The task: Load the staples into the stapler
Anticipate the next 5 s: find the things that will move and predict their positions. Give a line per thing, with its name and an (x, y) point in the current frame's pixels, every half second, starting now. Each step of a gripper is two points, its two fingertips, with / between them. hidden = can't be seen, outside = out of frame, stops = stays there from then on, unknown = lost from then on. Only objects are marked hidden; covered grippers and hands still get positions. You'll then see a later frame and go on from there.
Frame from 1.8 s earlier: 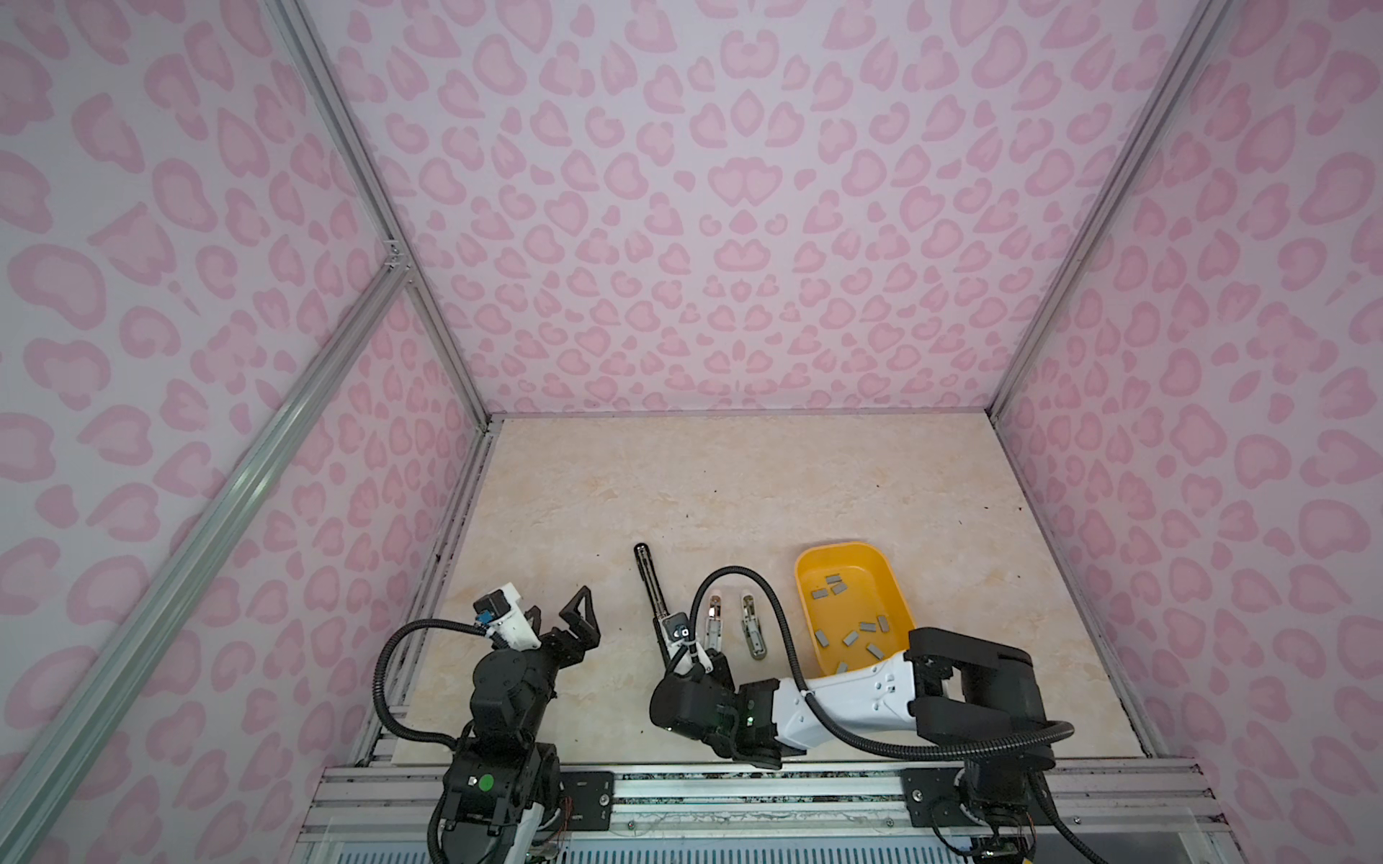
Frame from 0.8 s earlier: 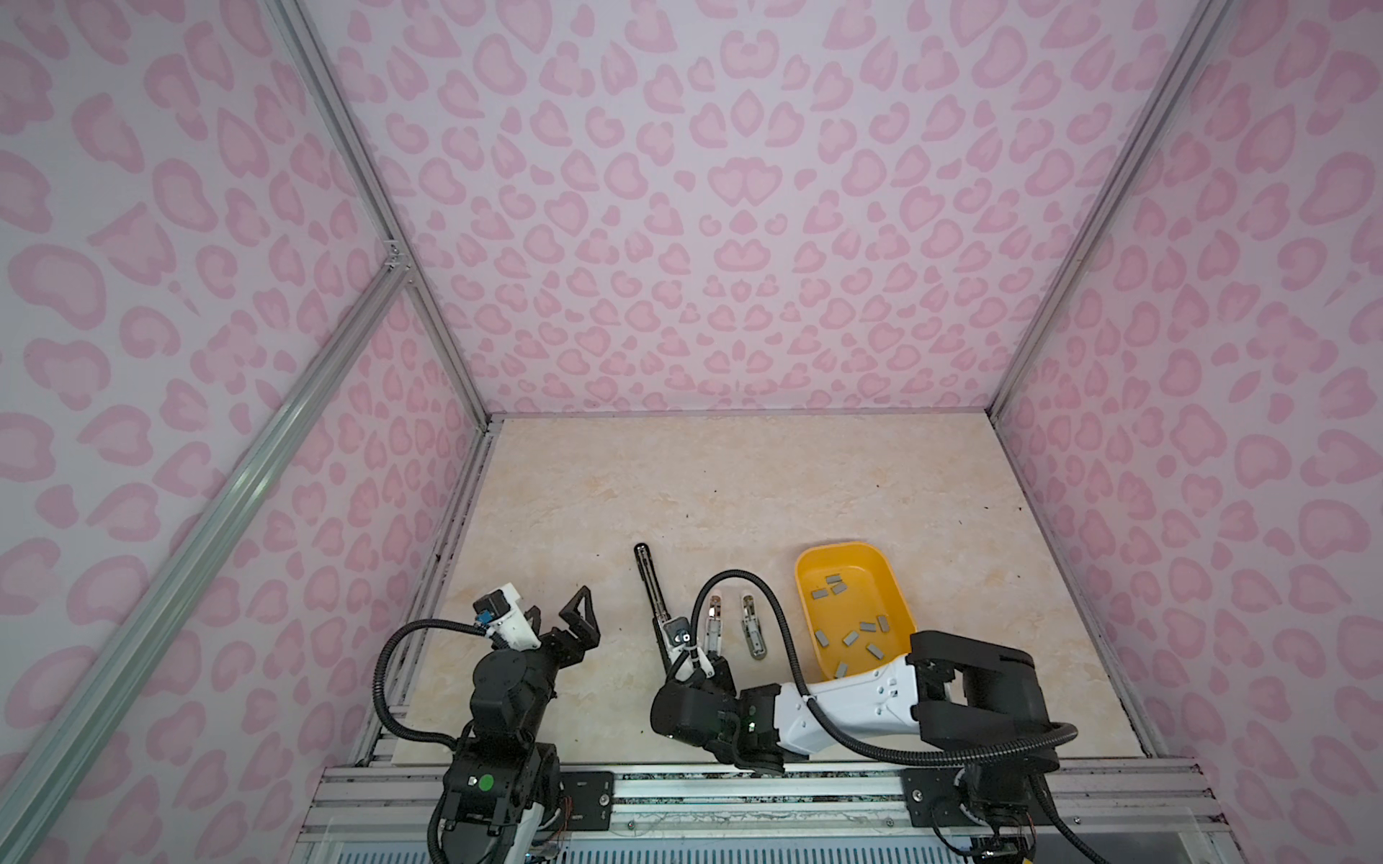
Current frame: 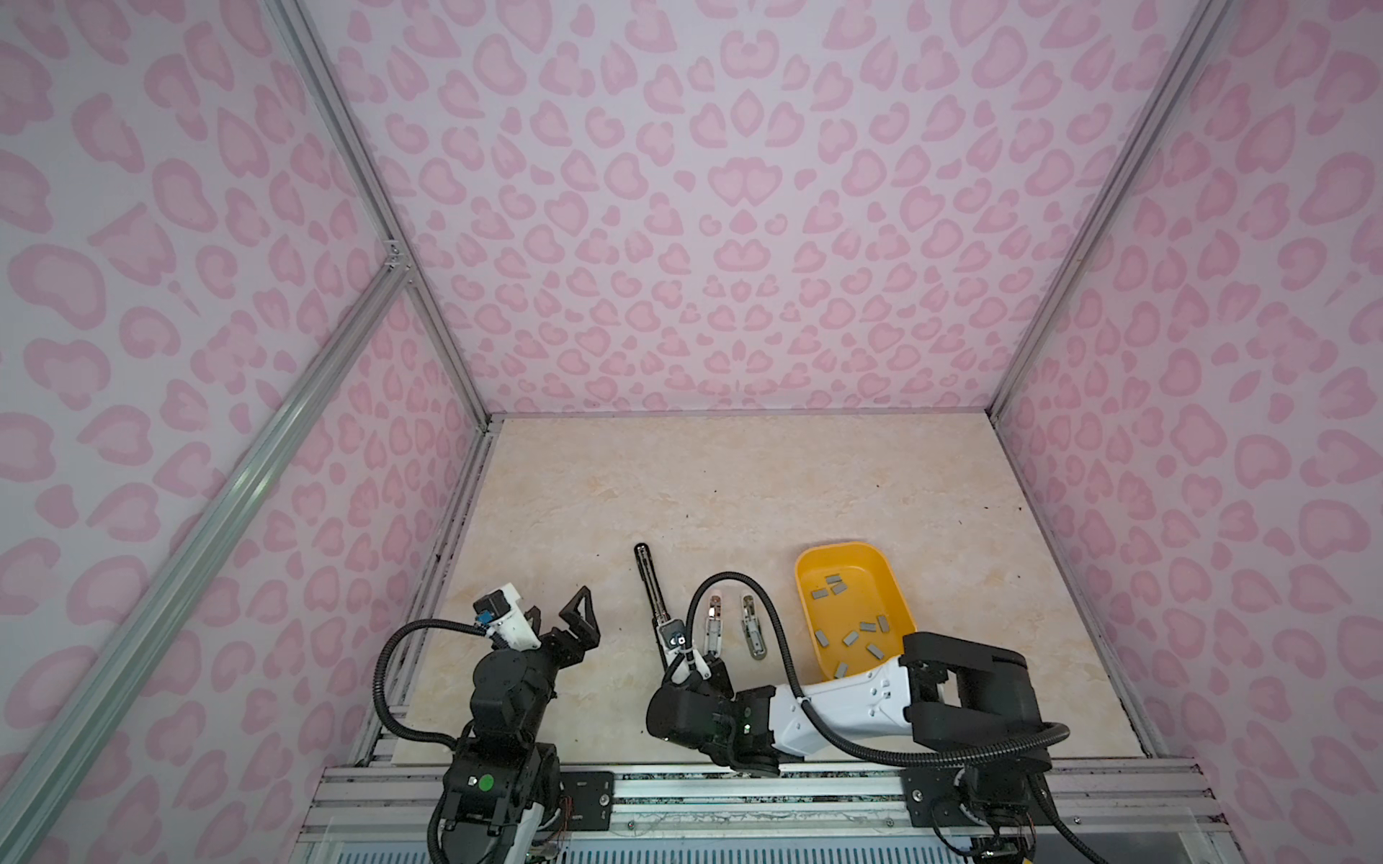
robot's left gripper: (538, 608)/(585, 589) (538, 608)/(585, 589) (538, 608)/(585, 589) (538, 609)/(585, 590) (538, 609)/(585, 590) (537, 609)/(585, 590) (534, 610)/(580, 589) (528, 585)/(577, 567) (529, 587)/(576, 564) (536, 583)/(585, 559) (540, 580)/(590, 558)
robot's right gripper: (670, 662)/(674, 660) (671, 664)/(675, 662) (672, 666)/(676, 664) (671, 670)/(679, 665) (673, 674)/(687, 666) (691, 659)/(715, 647) (755, 599)/(807, 589) (868, 568)/(916, 575) (838, 562)/(863, 564) (833, 568)/(855, 572) (829, 579)/(855, 582)

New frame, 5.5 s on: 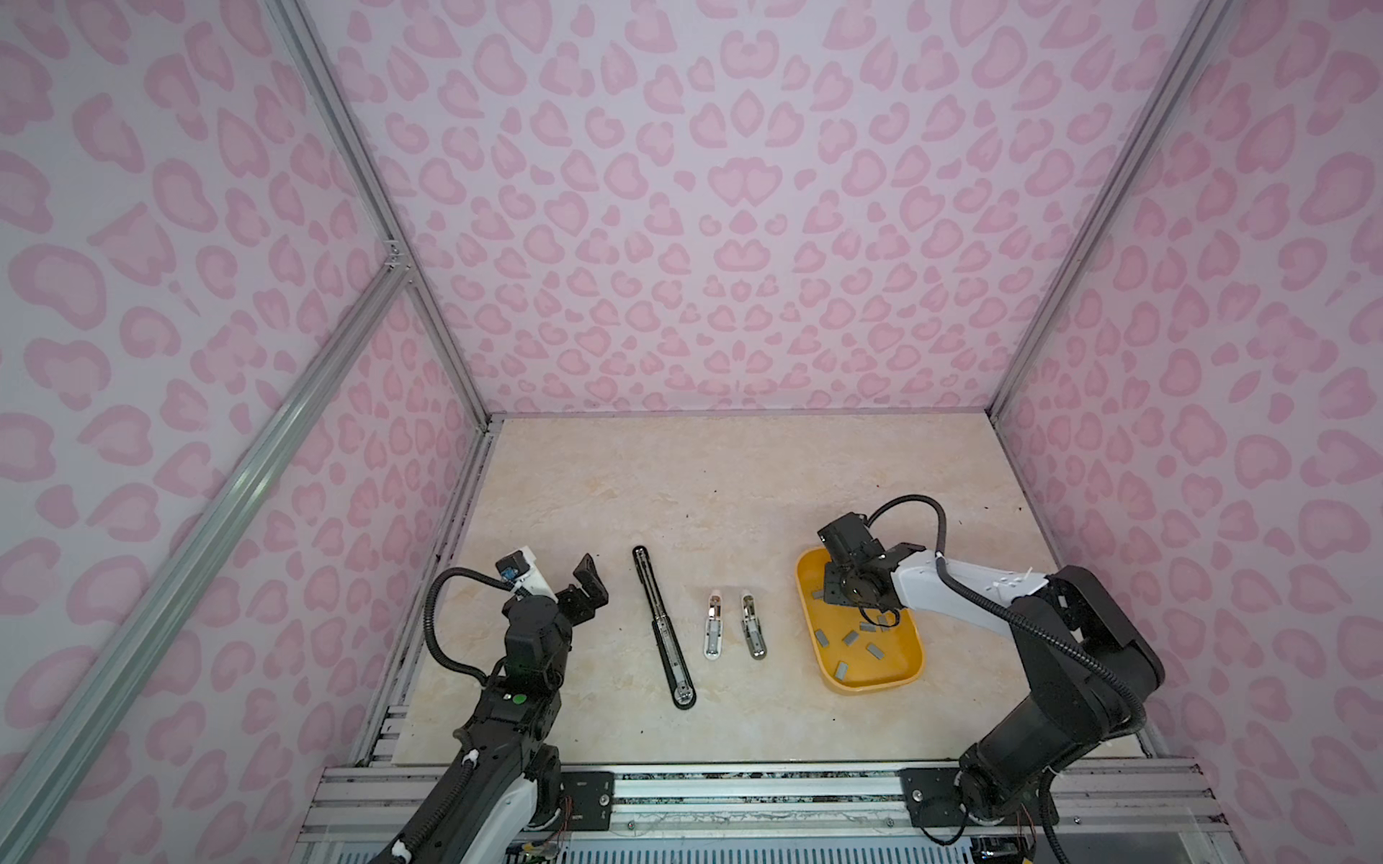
robot's left gripper: (538, 579)/(589, 557) (539, 579)/(589, 557) (539, 580)/(590, 558) (539, 580)/(589, 558) (539, 580)/(589, 558) (544, 577)/(594, 558) (547, 579)/(595, 562) (567, 577)/(617, 570) (550, 588)/(602, 572) (545, 582)/(598, 565) (537, 589)/(588, 568)
robot's right gripper: (832, 586)/(858, 589) (839, 591)/(861, 593) (835, 585)/(847, 585) (839, 586)/(849, 586) (840, 584)/(845, 584) (849, 566)/(854, 567) (770, 574)/(775, 574) (740, 601)/(744, 601) (750, 615)/(754, 614) (773, 612)/(777, 611) (773, 603)/(777, 602)

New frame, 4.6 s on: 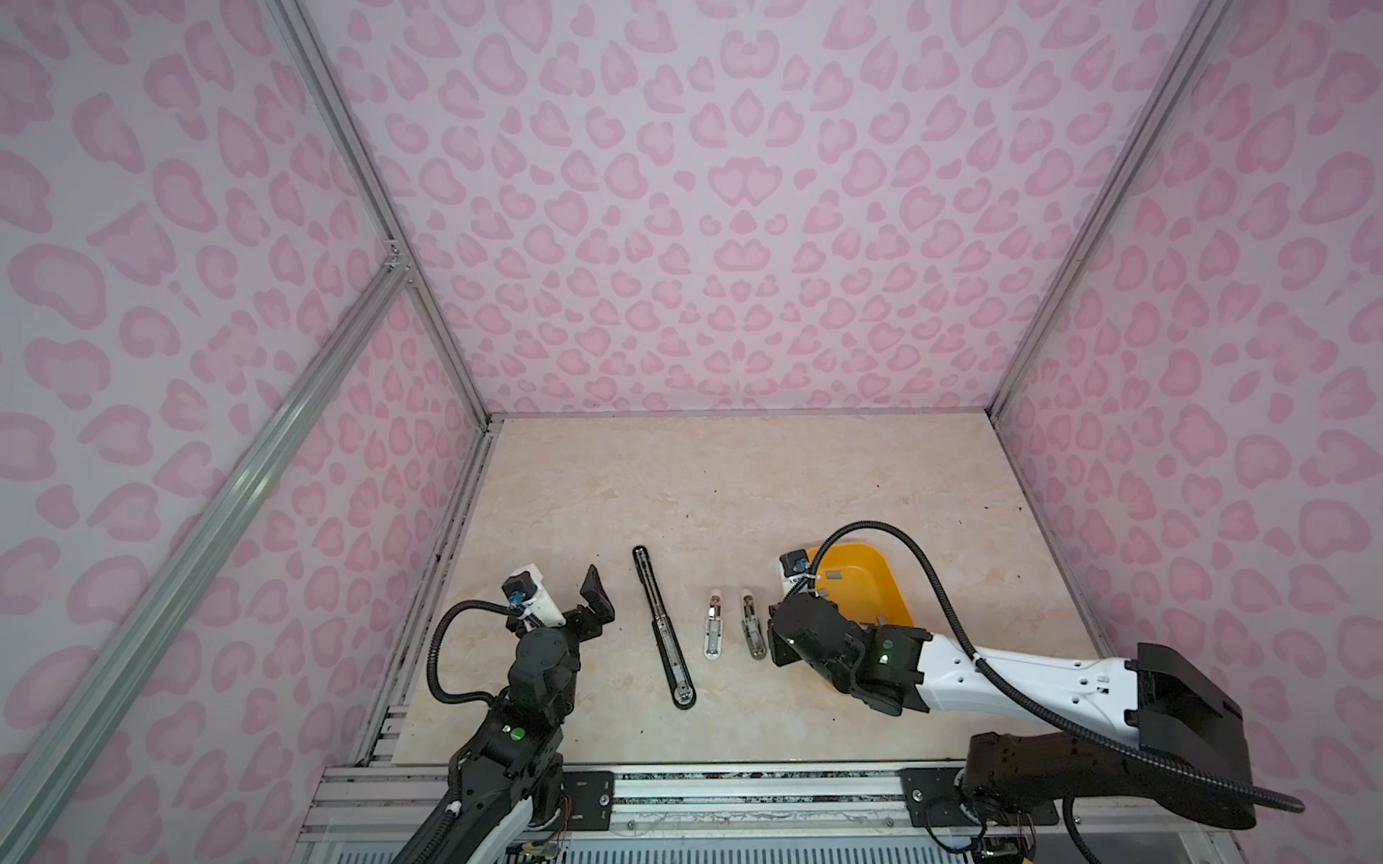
robot's left gripper: (541, 585)/(594, 568) (540, 585)/(592, 565) (587, 573)/(639, 574) (597, 577)/(648, 580) stops
robot's right gripper: (771, 610)/(775, 609) (775, 609)/(779, 608) (757, 624)/(761, 622) stops

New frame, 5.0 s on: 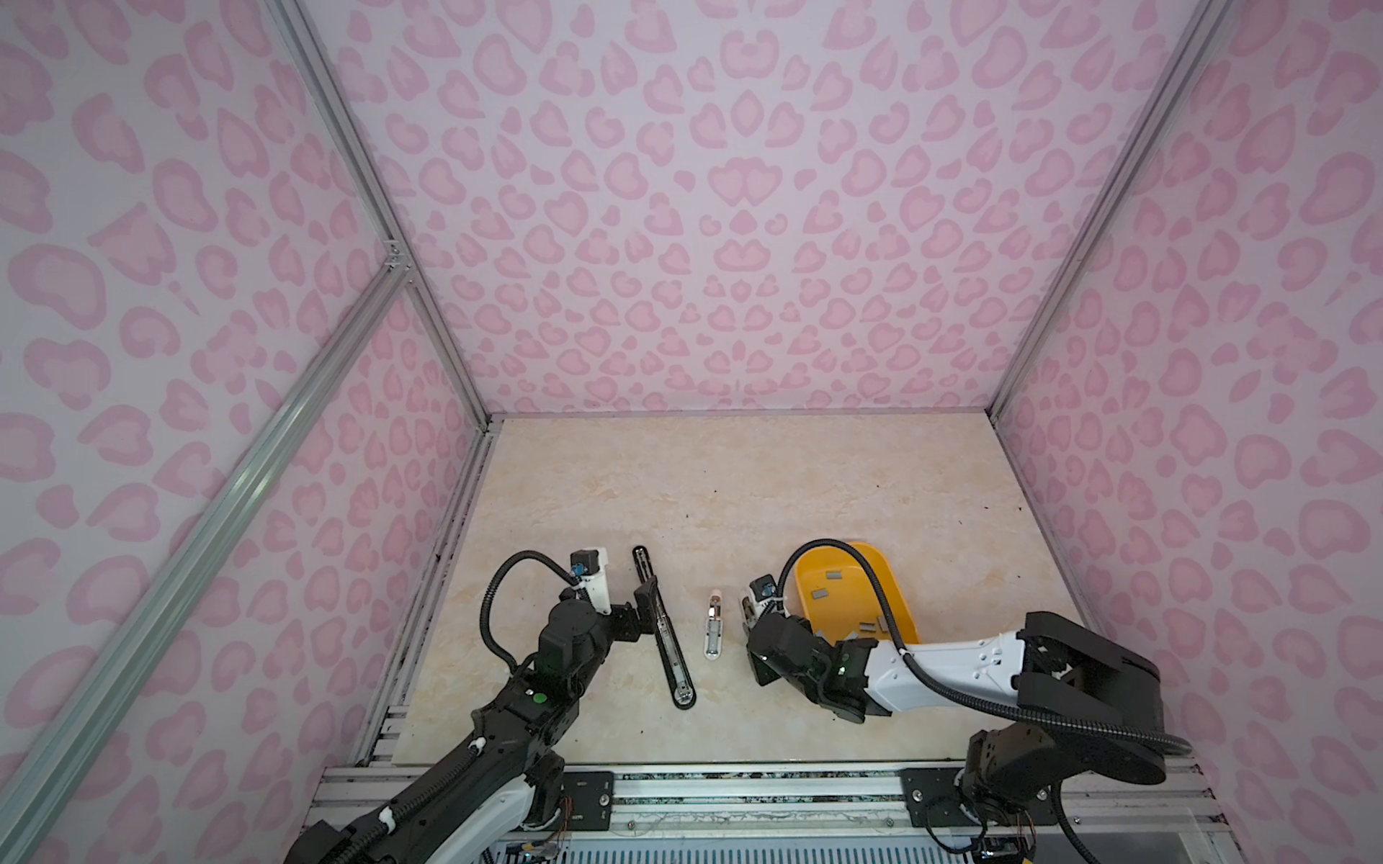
robot's left gripper: (603, 576)/(655, 579) (604, 576)/(656, 579) (605, 576)/(656, 579) (605, 576)/(657, 579) (605, 576)/(657, 578) (606, 575)/(658, 578) (607, 575)/(659, 578) (608, 575)/(659, 578) (608, 575)/(660, 578) (609, 575)/(661, 579) (597, 553)/(651, 550)

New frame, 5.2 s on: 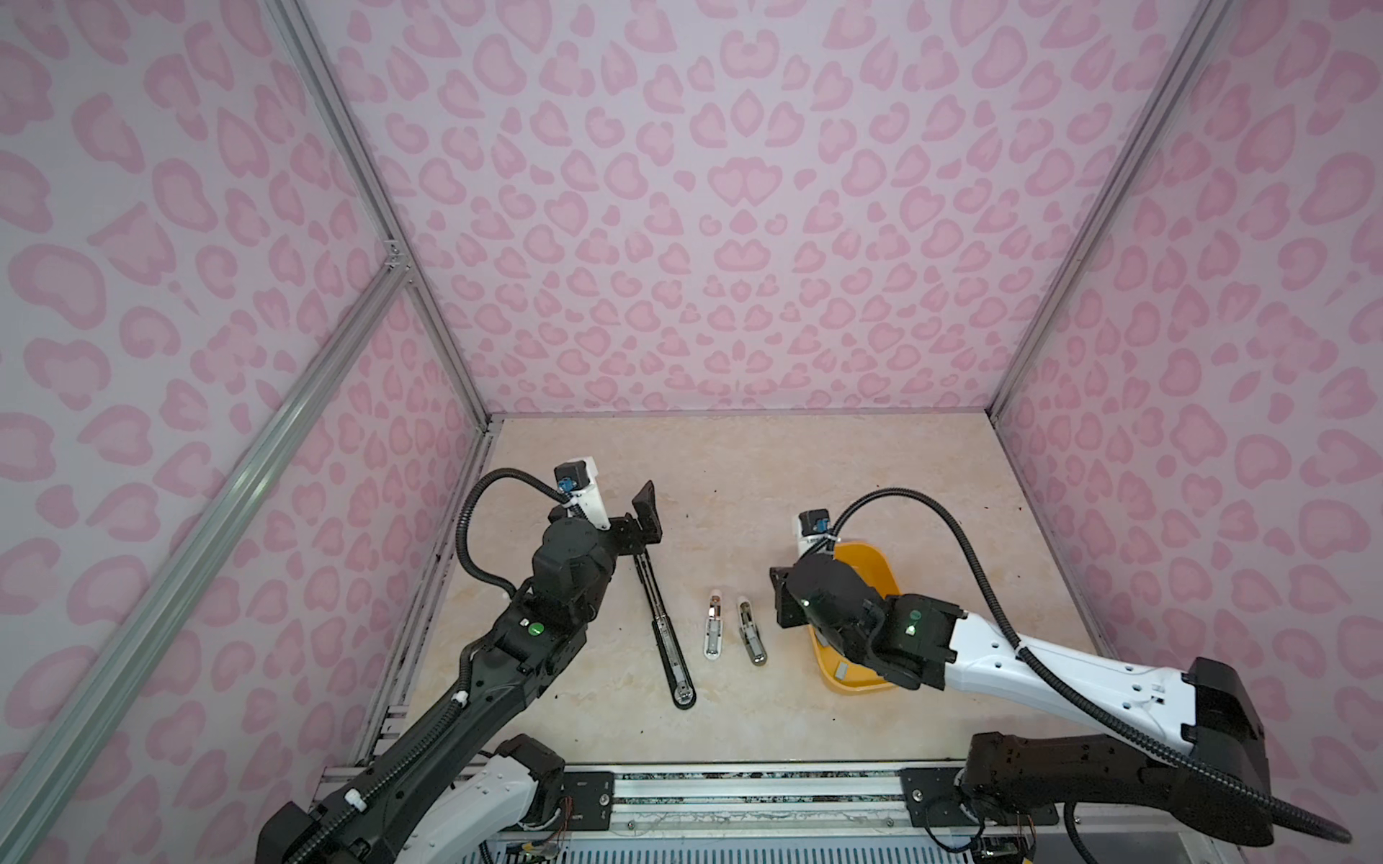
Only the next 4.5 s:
robot's left gripper: (593, 491)/(651, 486) (628, 453)/(687, 466) (616, 446)/(677, 459) (597, 443)/(661, 451) stops
robot's right gripper: (771, 572)/(792, 569) (850, 557)/(867, 557) (830, 584)/(835, 585) (828, 594)/(829, 594) (824, 595)/(825, 595) (820, 580)/(821, 581) stops

